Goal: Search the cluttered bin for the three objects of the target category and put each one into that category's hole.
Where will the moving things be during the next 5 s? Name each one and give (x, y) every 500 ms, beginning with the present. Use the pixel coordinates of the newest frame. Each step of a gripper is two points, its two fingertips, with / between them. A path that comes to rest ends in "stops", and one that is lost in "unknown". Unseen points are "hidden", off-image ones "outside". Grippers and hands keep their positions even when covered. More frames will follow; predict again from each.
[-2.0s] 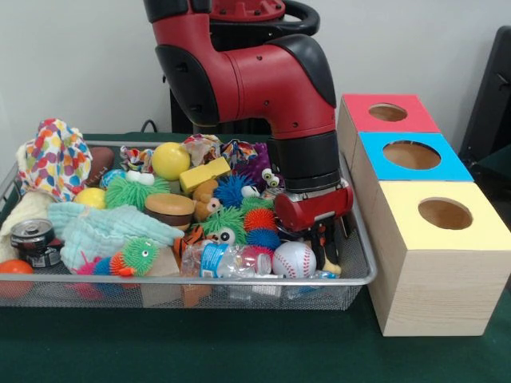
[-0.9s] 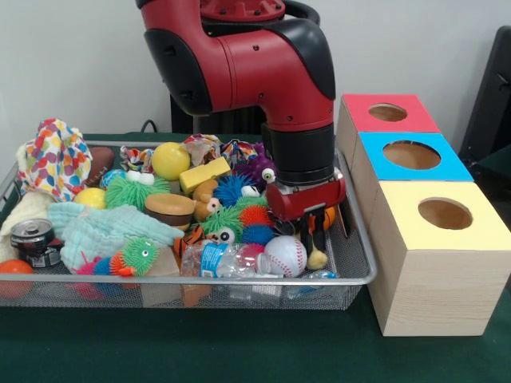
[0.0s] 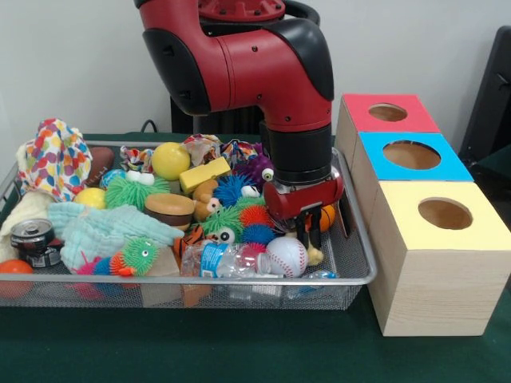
yellow plush duck: (304, 245) (301, 241) (307, 228) (301, 215) (289, 196) (284, 177) (297, 175) (304, 167) (307, 158) (303, 147) (315, 143)
white baseball: (286, 258) (285, 257) (291, 257) (298, 260) stops
gripper: (310, 251)/(310, 251) (306, 246)/(306, 246) (312, 233)/(312, 233) (310, 221)/(310, 221) (297, 203)/(297, 203) (290, 180)/(290, 180) (301, 179)/(301, 179) (309, 171)/(309, 171) (313, 164)/(313, 164) (310, 151)/(310, 151) (322, 147)/(322, 147)

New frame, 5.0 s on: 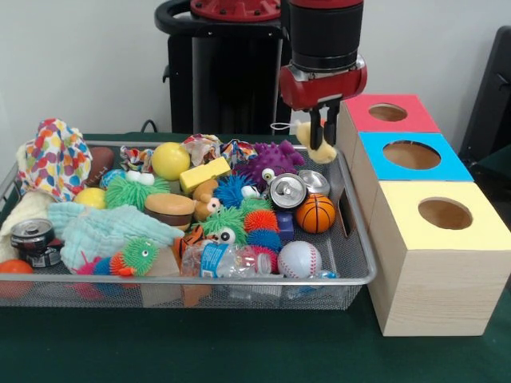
yellow plush duck: (315, 143) (320, 128) (310, 116) (303, 102) (303, 88) (306, 78) (308, 67) (315, 58) (324, 54) (334, 53) (342, 53)
gripper: (320, 147)/(320, 147) (328, 136)/(328, 136) (316, 122)/(316, 122) (307, 112)/(307, 112) (307, 95)/(307, 95) (310, 84)/(310, 84) (311, 73)/(311, 73) (317, 64)/(317, 64) (326, 59)/(326, 59) (335, 57)/(335, 57) (343, 56)/(343, 56)

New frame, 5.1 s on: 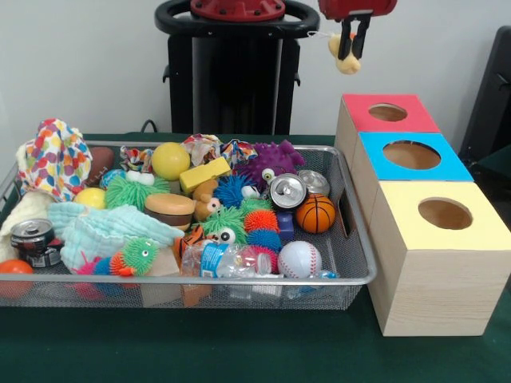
yellow plush duck: (344, 53) (352, 65) (354, 69) (354, 70) (359, 73) (361, 76) (359, 79) (363, 83) (373, 82) (383, 80) (384, 80)
gripper: (347, 58)/(347, 58) (355, 71)/(355, 71) (356, 73)/(356, 73) (357, 74)/(357, 74) (362, 78)/(362, 78) (363, 80)/(363, 80) (361, 83)/(361, 83) (363, 88)/(363, 88) (374, 86)/(374, 86) (384, 84)/(384, 84) (384, 84)/(384, 84)

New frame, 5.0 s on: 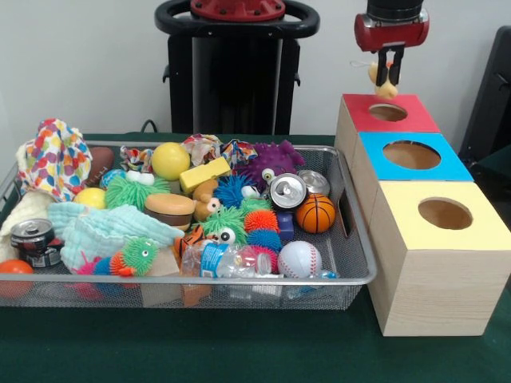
yellow plush duck: (384, 80) (384, 81) (387, 89) (380, 94) (376, 98) (379, 101) (383, 101) (388, 102) (388, 104) stops
gripper: (384, 84)/(384, 84) (384, 86)/(384, 86) (388, 92)/(388, 92) (379, 98)/(379, 98) (374, 102)/(374, 102) (378, 105)/(378, 105) (382, 105)/(382, 105) (387, 106)/(387, 106) (388, 109)/(388, 109) (385, 111)/(385, 111) (384, 114)/(384, 114)

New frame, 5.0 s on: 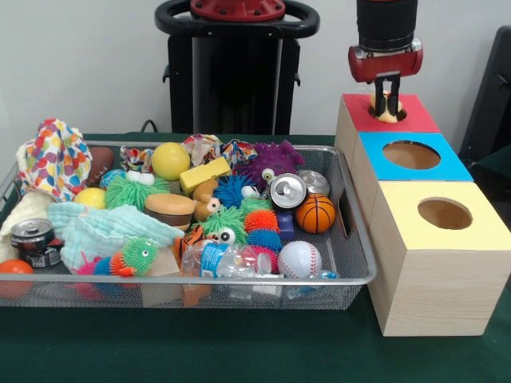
yellow plush duck: (386, 107) (386, 108) (386, 108) (386, 109) (385, 112) (383, 117) (381, 120) (381, 120) (381, 120) hidden hidden
gripper: (384, 113)/(384, 113) (383, 117)/(383, 117) (384, 117)/(384, 117) (384, 118)/(384, 118) (385, 124)/(385, 124) (382, 133)/(382, 133) (380, 135)/(380, 135) (380, 135)/(380, 135) (380, 135)/(380, 135) (392, 132)/(376, 137) (392, 132)/(376, 137)

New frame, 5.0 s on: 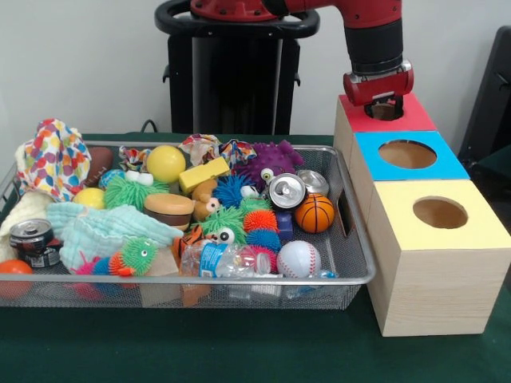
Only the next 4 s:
gripper: (392, 132)/(376, 137) (384, 134)/(384, 134) (384, 134)/(384, 134) (378, 125)/(378, 125) (377, 102)/(377, 102) (378, 92)/(378, 92) (369, 87)/(369, 87) (354, 107)/(354, 107) (334, 126)/(334, 126)

